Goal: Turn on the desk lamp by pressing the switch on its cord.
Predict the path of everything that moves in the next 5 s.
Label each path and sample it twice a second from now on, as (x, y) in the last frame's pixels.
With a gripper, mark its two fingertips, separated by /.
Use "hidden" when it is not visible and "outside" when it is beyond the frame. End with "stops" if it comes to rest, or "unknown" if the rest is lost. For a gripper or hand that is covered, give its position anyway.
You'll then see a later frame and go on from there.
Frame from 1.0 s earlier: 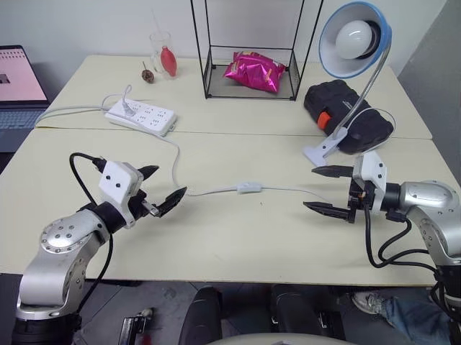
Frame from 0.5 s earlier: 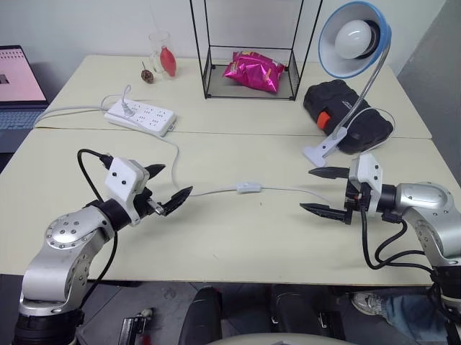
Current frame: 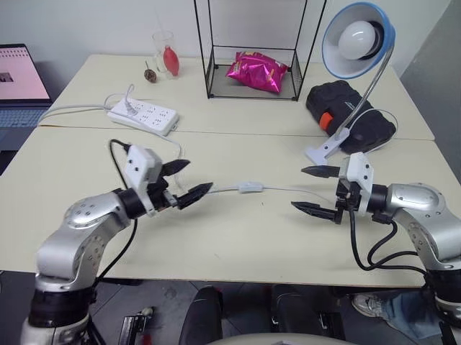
white inline cord switch: (249, 188) (249, 188) (249, 188) (250, 188) (253, 185) (259, 171) (261, 165) (262, 159) (263, 159) stops
left gripper: (191, 162)/(213, 183) (225, 172)/(238, 193) (238, 179)/(247, 197) (242, 181)/(248, 196) (246, 181)/(252, 191) (253, 168)/(259, 179) (255, 162)/(262, 173) (256, 158)/(264, 168) stops
right gripper: (301, 170)/(291, 203) (302, 179)/(288, 210) (304, 185)/(289, 215) (305, 185)/(290, 215) (303, 187)/(286, 215) (291, 196)/(273, 210) (279, 177)/(269, 177) (269, 161)/(266, 148) (264, 160)/(260, 148) (264, 160)/(261, 153) (262, 160)/(260, 155)

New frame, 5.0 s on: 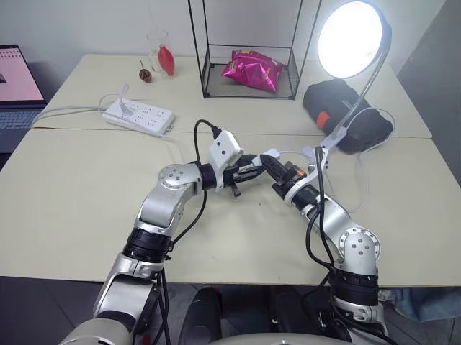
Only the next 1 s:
white inline cord switch: (266, 157) (265, 157) (249, 183)
left gripper: (259, 157)/(266, 167) (258, 156)/(265, 167) (244, 180)/(249, 190)
right gripper: (262, 160)/(260, 155) (262, 172)/(259, 165) (299, 179)/(279, 203)

